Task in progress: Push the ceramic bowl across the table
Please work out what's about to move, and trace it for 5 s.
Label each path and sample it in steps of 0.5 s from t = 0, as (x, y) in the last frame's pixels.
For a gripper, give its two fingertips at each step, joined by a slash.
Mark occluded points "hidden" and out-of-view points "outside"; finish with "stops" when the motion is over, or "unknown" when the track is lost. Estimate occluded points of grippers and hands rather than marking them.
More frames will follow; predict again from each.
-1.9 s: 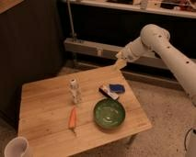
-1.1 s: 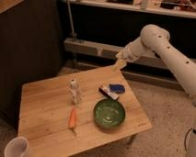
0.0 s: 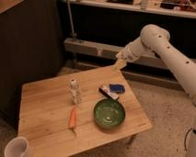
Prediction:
robot's right gripper: (111, 70)/(116, 56) (117, 63)/(122, 48) (124, 57)/(129, 41) (121, 61)/(125, 45) (122, 85)/(126, 70) (124, 105)/(127, 94) (131, 116)/(137, 99) (124, 121)/(129, 103) (121, 124)/(126, 105) (123, 124)/(126, 105) (121, 123)/(124, 104)

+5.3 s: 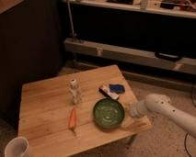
green ceramic bowl: (109, 113) (106, 111) (104, 109) (104, 109) (104, 109) (104, 109) (103, 109) (100, 110) (94, 109) (89, 107) (85, 106)
clear plastic bottle: (75, 92) (75, 92) (75, 92) (75, 92) (75, 92) (75, 92) (75, 92) (75, 92) (75, 92) (73, 90) (70, 89)
robot's right gripper: (121, 123)/(123, 104) (116, 119)/(117, 100) (115, 118)/(116, 100) (114, 115)/(115, 97) (120, 117)/(122, 99) (117, 119)/(120, 101) (113, 120)/(115, 101) (110, 119)/(111, 101) (105, 116)/(106, 99) (100, 114)/(100, 97) (96, 112)/(95, 95)

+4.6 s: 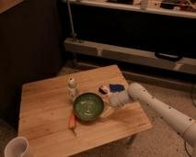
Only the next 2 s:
green ceramic bowl: (89, 107) (85, 105) (75, 106) (68, 108) (60, 110)
orange carrot: (72, 120) (71, 120) (66, 122) (62, 127) (57, 131)
clear plastic bottle: (73, 90) (70, 88) (66, 86) stops
robot's right gripper: (99, 114)/(99, 96) (94, 112)/(94, 94) (87, 112)/(85, 94) (79, 113)/(76, 96) (72, 114)/(68, 97)

